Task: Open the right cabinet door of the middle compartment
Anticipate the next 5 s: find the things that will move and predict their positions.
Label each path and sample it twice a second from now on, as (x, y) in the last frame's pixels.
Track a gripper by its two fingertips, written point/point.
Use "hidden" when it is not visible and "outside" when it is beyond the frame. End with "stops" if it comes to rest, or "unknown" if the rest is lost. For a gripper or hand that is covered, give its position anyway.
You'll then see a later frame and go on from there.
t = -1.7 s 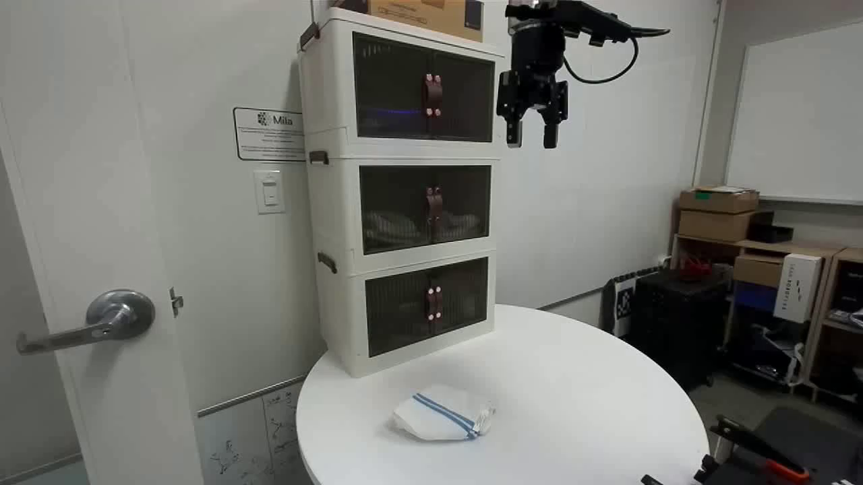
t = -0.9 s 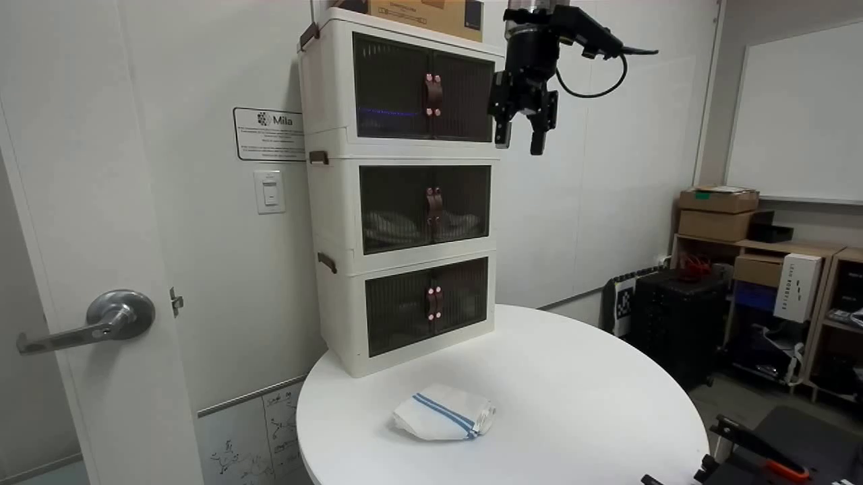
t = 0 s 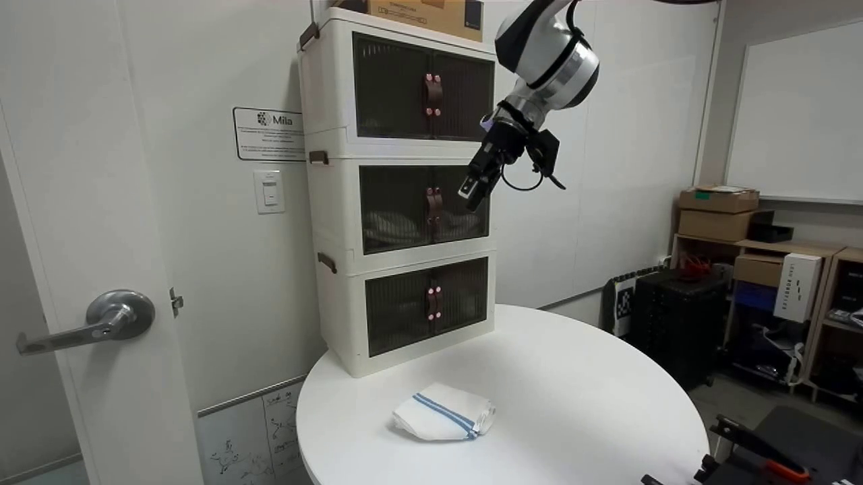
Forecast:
gripper: (471, 212)/(464, 200) (461, 207)/(460, 196) (462, 209)/(461, 198) (462, 208)/(460, 199) (457, 207)/(454, 199) (452, 207)/(448, 202) (450, 207)/(445, 203) (445, 209)/(439, 206) stops

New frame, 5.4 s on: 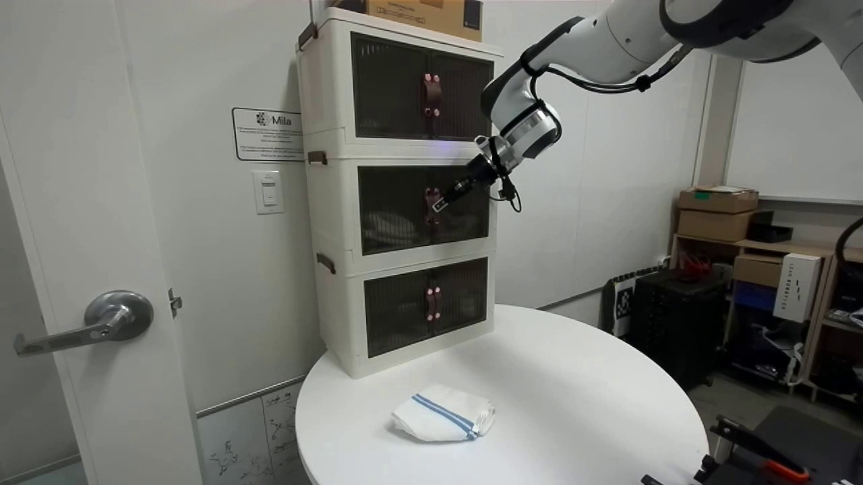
gripper: (436, 211)/(435, 211) (430, 213)/(429, 213) (427, 214)/(427, 214) (434, 217)/(434, 216) (442, 218)/(442, 218) (445, 217)/(443, 214) (442, 205)/(435, 193) (451, 200)/(441, 184) (462, 198)/(445, 181) (453, 157)/(433, 134) (452, 135)/(428, 105)

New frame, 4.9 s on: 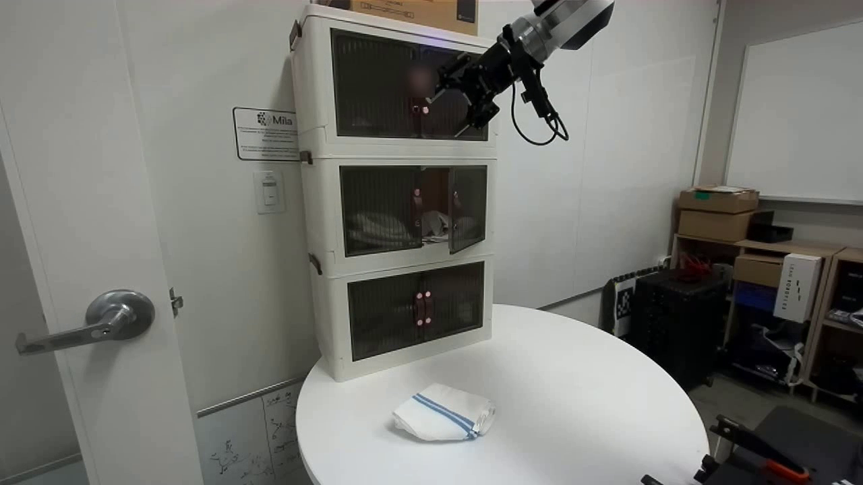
dark translucent cabinet door with brown handle: (468, 207) (468, 207) (468, 207) (468, 207) (468, 207) (468, 207) (468, 207) (469, 208) (474, 209) (490, 209) (511, 208)
gripper: (452, 135)/(429, 106) (464, 117)/(434, 80) (475, 122)/(438, 91) (473, 152)/(435, 130) (475, 161)/(435, 147) (480, 175)/(439, 167) (482, 178)/(444, 170) (491, 186)/(454, 180) (502, 185)/(466, 180) (527, 182)/(490, 178) (574, 187)/(536, 188)

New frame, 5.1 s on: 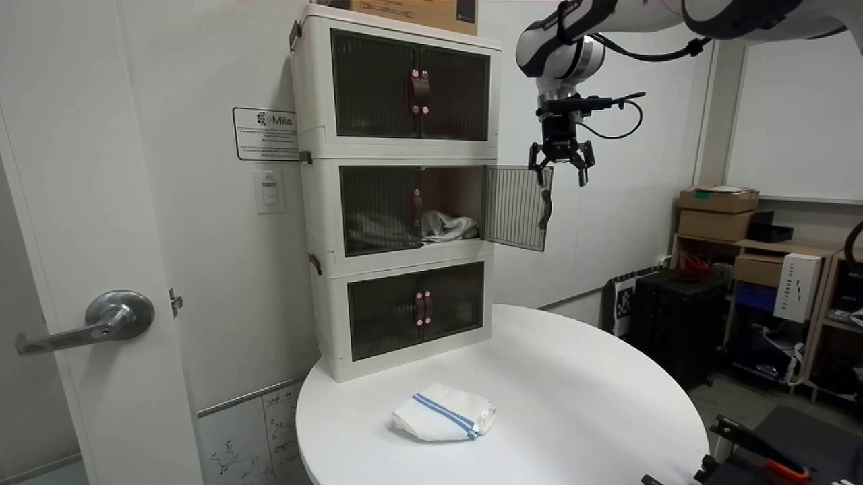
gripper: (583, 186)/(547, 189) (588, 179)/(556, 183) (551, 177)/(523, 176) (524, 155)/(494, 147) (503, 129)/(471, 117) (447, 146)/(419, 131) (430, 195)/(403, 186) (436, 220)/(409, 213) (467, 203)/(440, 194) (515, 197)/(483, 194) (564, 195)/(522, 195)

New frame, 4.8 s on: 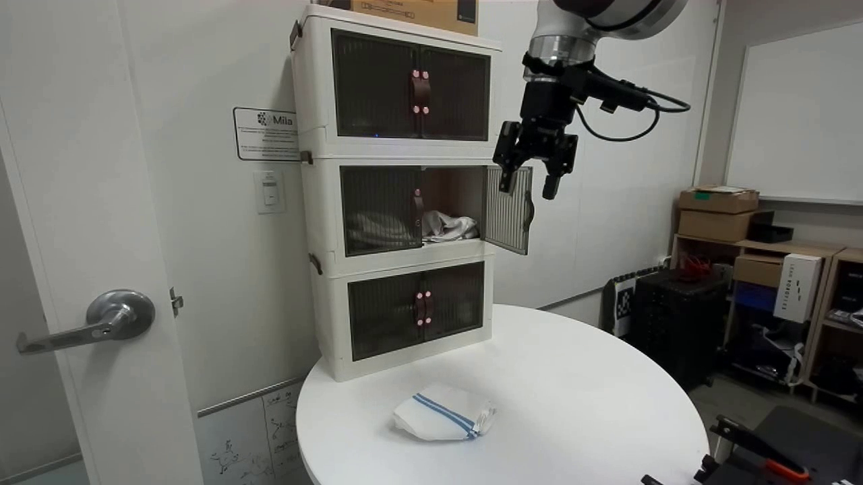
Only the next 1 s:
gripper: (545, 199)/(507, 197) (572, 193)/(528, 193) (572, 193)/(528, 193)

